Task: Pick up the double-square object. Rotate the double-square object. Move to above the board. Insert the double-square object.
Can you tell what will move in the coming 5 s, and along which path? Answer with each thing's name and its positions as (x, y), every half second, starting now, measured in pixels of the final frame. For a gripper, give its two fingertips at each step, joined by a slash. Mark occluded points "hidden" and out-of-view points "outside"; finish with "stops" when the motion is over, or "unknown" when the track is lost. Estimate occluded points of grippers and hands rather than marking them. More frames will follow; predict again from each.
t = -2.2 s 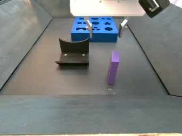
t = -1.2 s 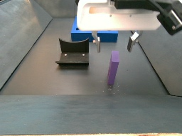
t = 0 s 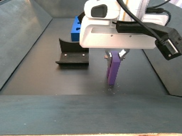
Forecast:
purple double-square block: (114, 68) (114, 69) (113, 63) (118, 45) (123, 26) (128, 8) (128, 8) (128, 7) (128, 7) stops
gripper: (108, 65)/(119, 65) (108, 66)/(119, 66) (108, 62)/(119, 62) (113, 41)/(124, 41) (118, 18)/(129, 19) outside outside/(136, 1) outside/(136, 2) outside/(134, 2) outside/(133, 2) outside/(132, 2)

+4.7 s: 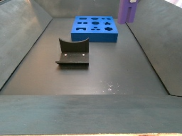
purple double-square block: (128, 6) (129, 6) (128, 12) (126, 22) (123, 32) (121, 42) (120, 45) stops
gripper: outside/(133, 2) outside/(131, 2) (126, 7)/(130, 10) (123, 21)/(126, 25) (121, 31)/(124, 35) (120, 38)/(122, 43) (118, 35)/(123, 46) (120, 24)/(126, 34) (118, 23)/(130, 33) (116, 24)/(133, 32) (114, 25)/(135, 31)

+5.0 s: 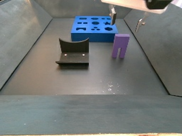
purple double-square block: (121, 46) (121, 46) (121, 46) (121, 46) (121, 46) (121, 43) (125, 35) (129, 21) (134, 7) (137, 0) hidden
gripper: (114, 25)/(135, 31) (113, 26)/(135, 29) (113, 27)/(135, 28) (112, 35)/(133, 36) (111, 43)/(131, 44) (116, 42)/(126, 43) (119, 34)/(130, 36) (122, 22)/(135, 23) (127, 2)/(143, 4) outside outside

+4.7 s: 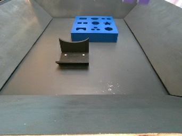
purple double-square block: (136, 0) hidden hidden hidden hidden hidden hidden hidden (88, 0) (86, 0) (84, 6)
gripper: outside outside outside outside outside outside outside outside outside outside (79, 5)/(86, 6)

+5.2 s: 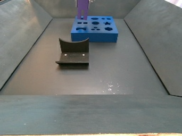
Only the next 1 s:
purple double-square block: (83, 8) (83, 11) (83, 14)
gripper: (79, 7)/(86, 8) (80, 10)/(87, 11) (80, 13)/(87, 14)

